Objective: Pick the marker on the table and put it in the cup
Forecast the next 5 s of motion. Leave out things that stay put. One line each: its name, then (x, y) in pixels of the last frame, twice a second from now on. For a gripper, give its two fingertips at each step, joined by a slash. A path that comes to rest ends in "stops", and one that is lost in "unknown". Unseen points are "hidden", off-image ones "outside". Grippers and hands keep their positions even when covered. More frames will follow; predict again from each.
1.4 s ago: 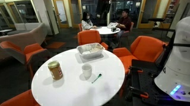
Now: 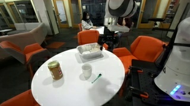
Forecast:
green marker: (97, 78) (97, 78) (97, 78) (97, 78) (97, 78) (97, 78) (97, 78) (97, 79) (97, 74) (95, 65) (89, 57)
gripper: (111, 50)/(101, 50) (110, 57)/(100, 55) (108, 63)/(99, 59) (104, 72)/(95, 68) (102, 76)/(95, 71) (103, 78)/(96, 74) (102, 77)/(98, 75) (101, 76)/(99, 76) (102, 71)/(100, 70) (99, 61)/(97, 61) (93, 53)/(91, 53)

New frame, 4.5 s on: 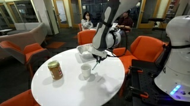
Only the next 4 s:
green marker: (96, 65) (90, 58) (87, 58) hidden hidden hidden hidden hidden hidden
gripper: (99, 62)/(97, 61) (93, 53)/(91, 53) (90, 52)/(88, 52) (92, 50)/(90, 50) (88, 52)/(86, 52) (85, 58)/(83, 59) (88, 59)/(80, 60) (88, 57)/(79, 58) (89, 56)/(79, 56)

